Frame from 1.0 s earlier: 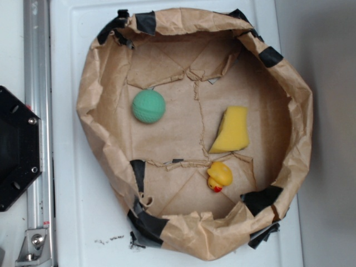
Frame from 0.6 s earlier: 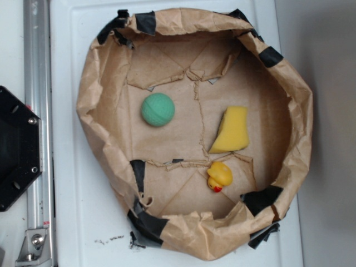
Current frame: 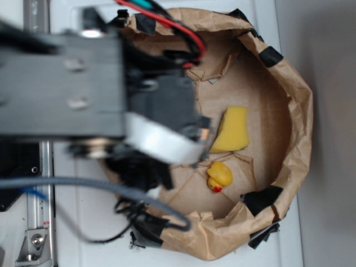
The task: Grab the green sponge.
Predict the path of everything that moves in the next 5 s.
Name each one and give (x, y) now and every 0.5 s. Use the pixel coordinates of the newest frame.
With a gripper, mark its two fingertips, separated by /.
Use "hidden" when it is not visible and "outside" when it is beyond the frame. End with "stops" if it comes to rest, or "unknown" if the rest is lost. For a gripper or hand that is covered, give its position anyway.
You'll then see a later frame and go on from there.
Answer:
yellow and green sponge: (231, 131) (231, 131) hidden hidden (237, 129) (237, 129) (237, 129) (237, 129) (226, 134) (195, 147) (180, 151)
yellow rubber duck: (219, 176) (219, 177) (221, 177) (224, 180) (228, 182) stops
black robot gripper: (131, 114)/(175, 131) (196, 117)/(236, 136) (217, 131)/(250, 147) (214, 115)/(249, 131) (211, 100)/(248, 114) (186, 84)/(229, 75) (181, 89)/(222, 70) (199, 103)/(239, 83) (206, 123)/(236, 108) (183, 142)/(209, 131) (172, 136)/(220, 117)

